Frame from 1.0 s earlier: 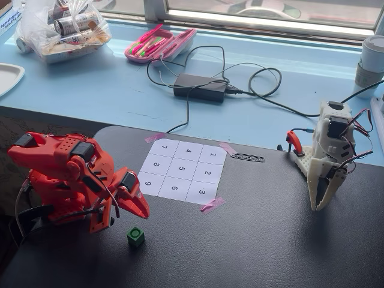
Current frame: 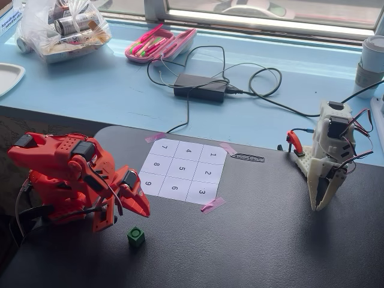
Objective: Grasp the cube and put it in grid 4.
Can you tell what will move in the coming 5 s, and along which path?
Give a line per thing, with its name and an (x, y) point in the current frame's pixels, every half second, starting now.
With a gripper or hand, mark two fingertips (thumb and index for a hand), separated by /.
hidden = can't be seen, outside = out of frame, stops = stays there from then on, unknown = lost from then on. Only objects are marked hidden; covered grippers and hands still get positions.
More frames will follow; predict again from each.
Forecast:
green cube: (136, 236) (136, 236) (136, 236) (136, 236) (136, 236) (136, 236) (135, 237) (135, 237) (130, 235) (145, 222) (183, 176)
thin black screwdriver: hidden hidden hidden hidden hidden (363, 60) (340, 74) (310, 92) (305, 111) (317, 108) (318, 103)
left gripper: (149, 216)/(146, 217) (149, 216)/(146, 217) (149, 216)/(146, 217) (154, 215)/(143, 216) (155, 207)/(135, 206) (147, 217)/(125, 210) (145, 227)/(123, 219) (144, 237)/(123, 228) (137, 241)/(122, 234) (153, 227)/(138, 222) (191, 178)/(177, 177)
right gripper: (314, 211)/(318, 210) (314, 211)/(318, 210) (313, 211)/(317, 210) (313, 211)/(317, 210) (313, 211)/(317, 210) (313, 211)/(317, 210) (313, 211)/(318, 210) (314, 211)/(318, 210) (314, 211)/(319, 211) (320, 203)/(324, 203) (328, 189)/(332, 188)
hand on the left: outside outside outside outside outside (373, 58)/(364, 55) (352, 76)/(342, 76) (326, 100)/(315, 103) (310, 123)/(313, 132) (327, 124)/(315, 139) (328, 116)/(321, 129)
hand on the right: outside outside outside outside outside outside outside outside (328, 173)/(351, 160) (334, 160)/(353, 155) (344, 144)/(352, 160)

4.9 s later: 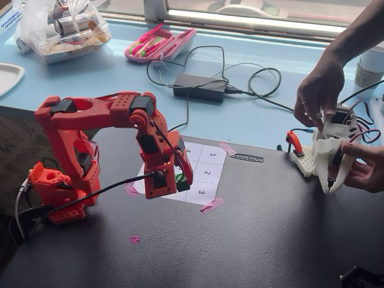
green cube: (182, 182) (189, 152) (194, 129) (190, 137) (187, 145) stops
thin black screwdriver: (318, 104) (319, 100) (325, 96) (351, 96) (361, 98) (361, 101) (361, 102) (361, 104) (361, 104) stops
left gripper: (190, 185)/(175, 183) (196, 152)/(183, 154) (200, 127)/(188, 133) (196, 135)/(184, 140) (194, 142)/(182, 148) (198, 140)/(182, 149) (201, 126)/(190, 134) (187, 133)/(183, 136) (168, 178)/(166, 180) (151, 212)/(149, 213) (143, 215)/(141, 217)
right gripper: (326, 193)/(331, 192) (334, 172)/(340, 171) (341, 154)/(347, 154) (341, 154)/(347, 154) (341, 155)/(347, 155) stops
hand on the left: (329, 118)/(321, 131) (324, 110)/(321, 121) (329, 98)/(327, 109) (364, 75)/(356, 90) (367, 84)/(361, 89) (369, 87)/(362, 92) (369, 89)/(363, 94) (368, 94)/(360, 100) (369, 91)/(362, 98) (371, 88)/(365, 95) (369, 90)/(367, 92)
hand on the right: (342, 148)/(352, 162) (353, 132)/(356, 151) (362, 122)/(360, 143) (361, 131)/(360, 143) (361, 127)/(361, 144) (362, 126)/(361, 144) stops

